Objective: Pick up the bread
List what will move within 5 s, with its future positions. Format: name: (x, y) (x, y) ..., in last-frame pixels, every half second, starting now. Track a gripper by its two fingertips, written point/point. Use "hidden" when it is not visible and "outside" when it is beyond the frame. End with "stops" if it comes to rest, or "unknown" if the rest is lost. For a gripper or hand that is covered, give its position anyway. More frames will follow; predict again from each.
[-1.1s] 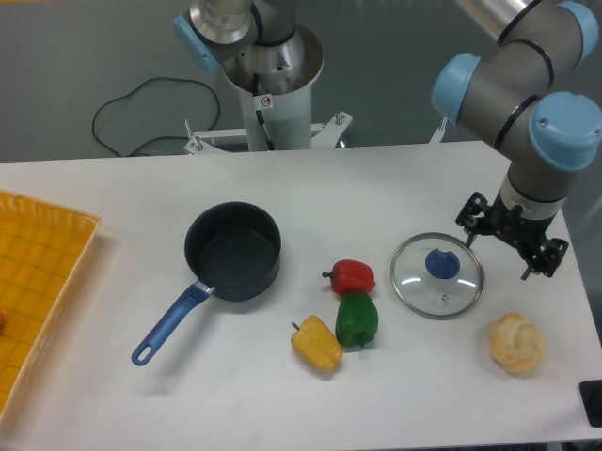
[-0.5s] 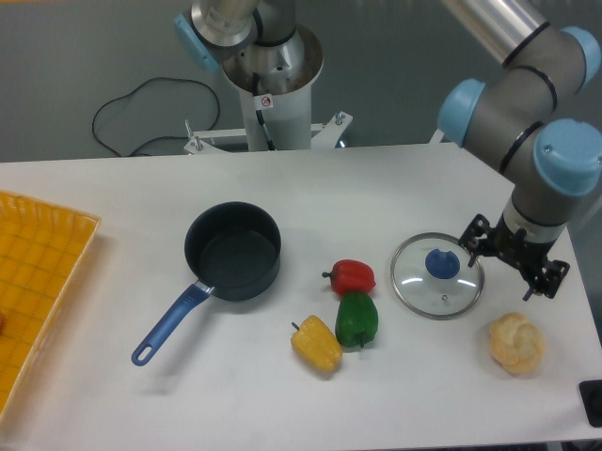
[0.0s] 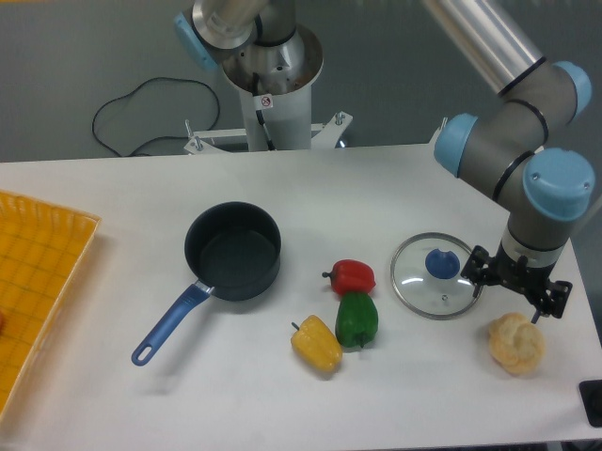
round golden bread: (516, 343) (516, 343) (516, 343) (516, 343) (515, 344) (514, 345) (514, 348) (515, 349) (516, 335) (492, 311) (461, 288)
gripper: (532, 316)/(477, 294) (537, 330)/(481, 313) (531, 341)/(476, 327) (528, 346)/(474, 332) (525, 347)/(475, 334) (522, 349)/(476, 337) (510, 347)/(488, 341) (504, 345)/(496, 343) (506, 331)/(498, 329) (478, 305)/(470, 303) (447, 284)/(439, 281)

